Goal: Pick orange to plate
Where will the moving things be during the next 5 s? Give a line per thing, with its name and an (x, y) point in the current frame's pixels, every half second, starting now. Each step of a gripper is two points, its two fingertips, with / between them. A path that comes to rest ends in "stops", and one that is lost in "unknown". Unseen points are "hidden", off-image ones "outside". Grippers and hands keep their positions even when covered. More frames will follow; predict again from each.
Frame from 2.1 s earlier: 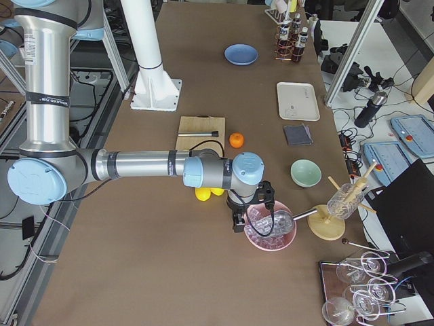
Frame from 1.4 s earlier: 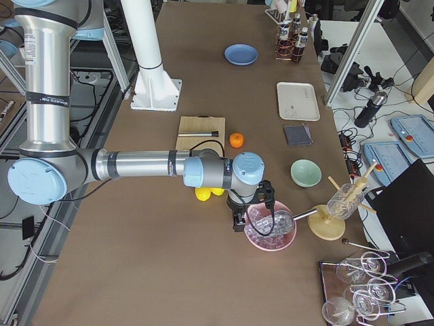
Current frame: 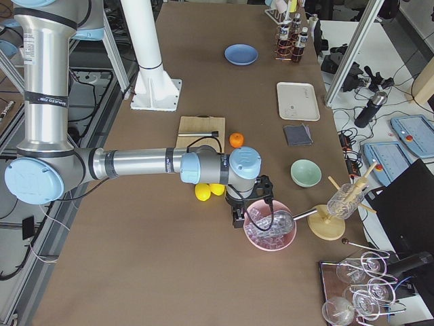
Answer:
blue plate: (241, 54) (241, 54) (241, 54) (241, 54) (241, 54) (241, 55) (241, 60) (238, 72) (229, 80) (221, 87) (218, 91)
left gripper: (238, 228)/(238, 223) (236, 227)/(236, 222) (235, 227)/(235, 222) (234, 226)/(234, 222) (234, 226)/(234, 221) (237, 217)/(237, 212) (245, 187)/(245, 183) (248, 152)/(248, 147) (244, 149)/(244, 143) (239, 146)/(239, 139) (238, 140)/(238, 132)
right gripper: outside outside outside outside (240, 47)/(240, 44) (241, 48)/(241, 45) (240, 50)/(240, 48) (235, 62)/(235, 59) (227, 70)/(227, 67) (220, 77)/(220, 74) (218, 80)/(218, 77)

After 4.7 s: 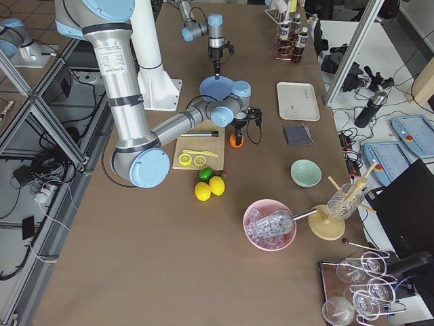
orange: (237, 140) (237, 132) (238, 123) (239, 115) (226, 102) (214, 89) (215, 94) stops
left gripper: (238, 145)/(238, 137) (238, 137)/(238, 129) (238, 130)/(239, 121) (237, 122)/(239, 112) (224, 108)/(228, 100) (211, 95)/(216, 89) (212, 98)/(217, 92) (213, 98)/(217, 94) (215, 98)/(218, 95) (221, 103)/(223, 100) (240, 129)/(241, 125)
right gripper: (217, 79)/(217, 77) (218, 80)/(218, 77) (219, 80)/(219, 77) (220, 81)/(220, 77) (225, 71)/(225, 68) (231, 62)/(231, 60) (231, 62)/(231, 60) (232, 60)/(232, 57) (234, 57)/(234, 54) (236, 50)/(236, 47) (241, 27)/(241, 24)

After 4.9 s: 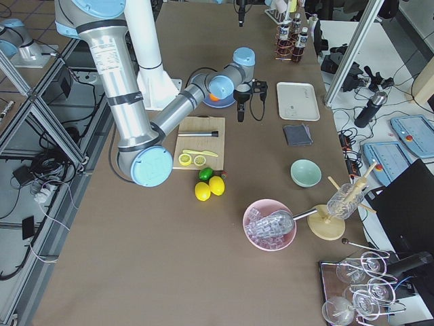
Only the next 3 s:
left gripper: (240, 122)/(241, 119) (239, 177)/(240, 173) (238, 229)/(238, 224) (232, 240)/(232, 235) stops

